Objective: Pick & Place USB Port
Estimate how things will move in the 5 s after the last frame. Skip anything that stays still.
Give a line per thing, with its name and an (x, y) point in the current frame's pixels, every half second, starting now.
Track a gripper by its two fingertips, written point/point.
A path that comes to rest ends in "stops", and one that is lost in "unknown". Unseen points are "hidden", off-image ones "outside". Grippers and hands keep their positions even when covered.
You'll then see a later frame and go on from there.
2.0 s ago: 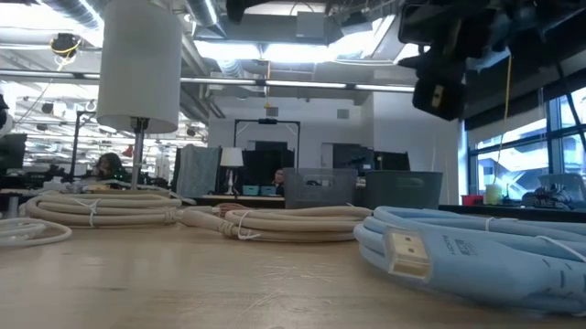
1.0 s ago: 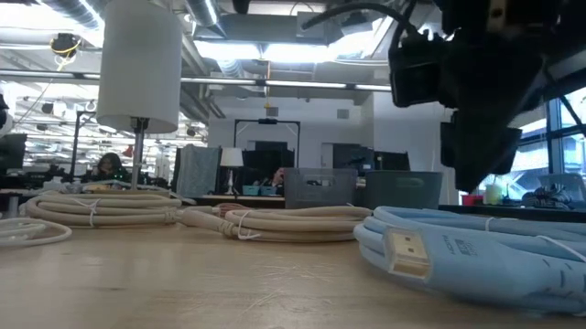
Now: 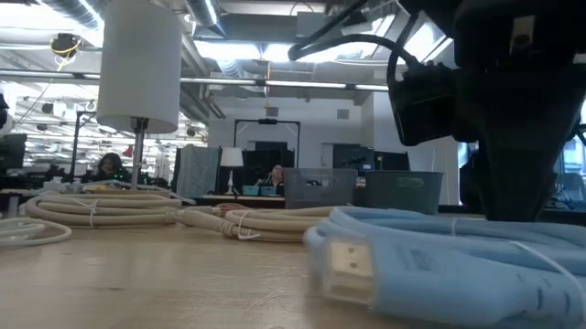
coiled blue HDMI cable: (458, 267) (456, 267) hidden hidden hidden hidden hidden hidden hidden (394, 20) (391, 26)
robot's left gripper: outside outside outside outside outside outside outside outside outside (349, 15)/outside (376, 10)/outside
robot's right gripper: (511, 211)/(506, 250) (463, 226)/(470, 247) (473, 251)/(474, 255) (432, 129)/(432, 132) outside outside outside (400, 44)/(399, 48) (394, 68)/(393, 71) (393, 47)/(392, 50) (392, 52)/(391, 56)

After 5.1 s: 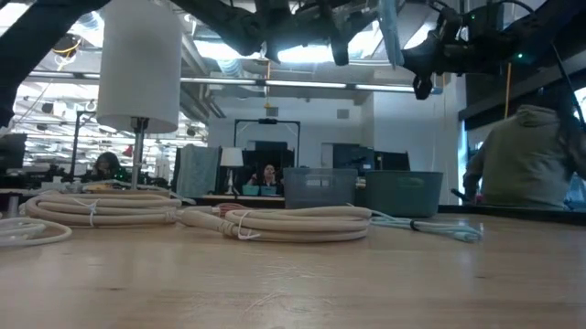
coiled blue HDMI cable: (390, 27) (387, 25) (387, 24) (396, 64) (397, 111) (389, 147) (393, 166) hidden hidden hidden hidden
robot's left gripper: (377, 8)/outside (380, 11)/outside (380, 11)/outside (351, 4)/outside outside outside outside outside outside outside (264, 16)/outside
robot's right gripper: (392, 56)/(392, 59) (387, 52)/(386, 55) (384, 50)/(383, 53) (399, 87)/(399, 91) (411, 127)/(411, 130) (397, 153)/(398, 155) (410, 172)/(411, 173) (401, 167)/(407, 172) (386, 66)/(387, 78) (432, 10)/(429, 24) outside/(391, 9)

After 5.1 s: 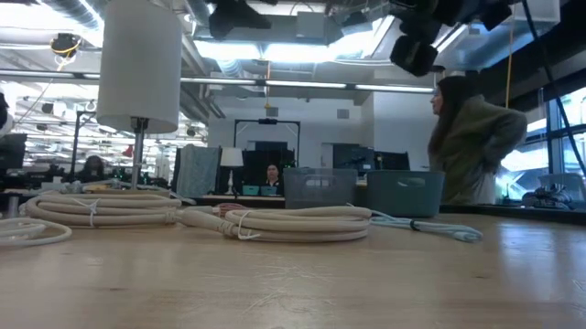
coiled beige cable: (289, 224) (289, 224) (289, 224) (289, 224) (289, 224) (289, 224) (297, 225) (318, 226) (345, 227) (324, 144) (335, 76)
thin light blue USB cable: (418, 226) (418, 226) (418, 226) (418, 226) (418, 226) (418, 226) (418, 226) (421, 226) (431, 227) stops
robot's left gripper: (270, 24)/(274, 2) outside outside outside outside outside stops
robot's right gripper: outside/(391, 13) outside (383, 60)/(377, 80) (377, 65)/(359, 100) outside/(245, 61) (331, 139)/(317, 163) (369, 207)/(346, 222) (373, 226)/(350, 236) (385, 236)/(382, 238) (337, 153)/(335, 155) (332, 70)/(332, 70)

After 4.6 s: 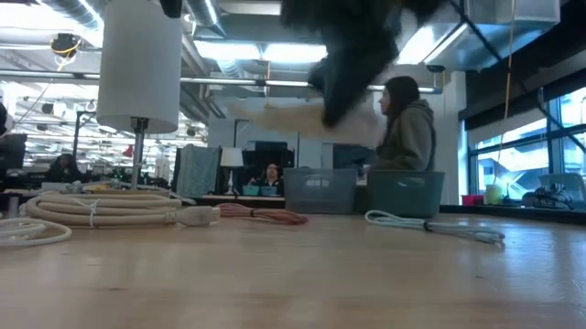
coiled beige cable: (316, 122) (340, 65) (364, 70) (375, 88) (379, 104) (384, 119) (388, 133) (393, 157) (393, 169) (385, 164) (372, 166)
robot's right gripper: (329, 121)/(328, 122) (334, 66)/(334, 66) (348, 71)/(349, 72) (356, 66)/(356, 68) (374, 95)/(374, 96) (371, 101)/(371, 103) (372, 106)/(372, 108) (380, 131)/(381, 133) (380, 158)/(381, 161) (366, 132)/(370, 150) (382, 63)/(385, 73)

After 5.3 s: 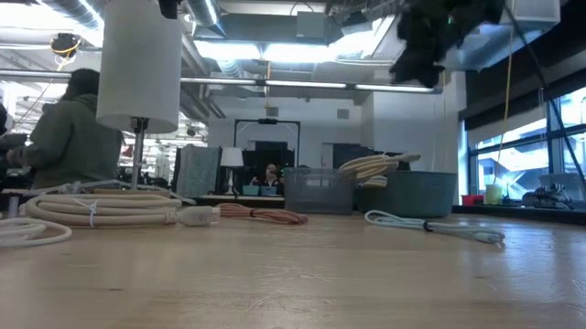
coiled beige cable: (373, 167) (373, 167) (373, 167) (372, 167) (372, 164) (380, 148) (376, 143) (393, 169) (396, 173) stops
robot's right gripper: (390, 74)/(391, 85) (381, 120)/(380, 125) (380, 134)/(376, 137) (379, 166)/(374, 162) (376, 166)/(375, 164) (377, 144)/(377, 143) (372, 133)/(373, 134) (388, 164)/(389, 165) (395, 169)/(397, 171) (399, 171)/(407, 175) (391, 77)/(396, 95)

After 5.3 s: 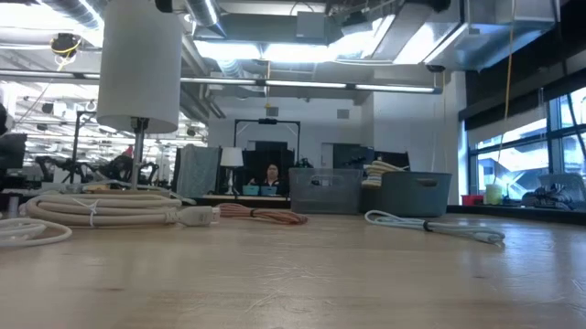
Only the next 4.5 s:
coiled cream HDMI cable: (112, 210) (112, 210) (112, 210) (112, 210) (112, 210) (111, 210) (110, 210) (110, 208) (154, 166) hidden
robot's left gripper: outside outside (143, 63)/(140, 32) (135, 139)/(127, 127) (149, 152)/(142, 146) (118, 195)/(109, 187) (103, 223)/(95, 215) (108, 218)/(107, 217) (185, 136)/(185, 133) outside
robot's right gripper: outside outside outside outside outside/(398, 10) outside/(395, 12) outside/(391, 11) outside/(389, 9) outside/(391, 11) outside/(388, 14)

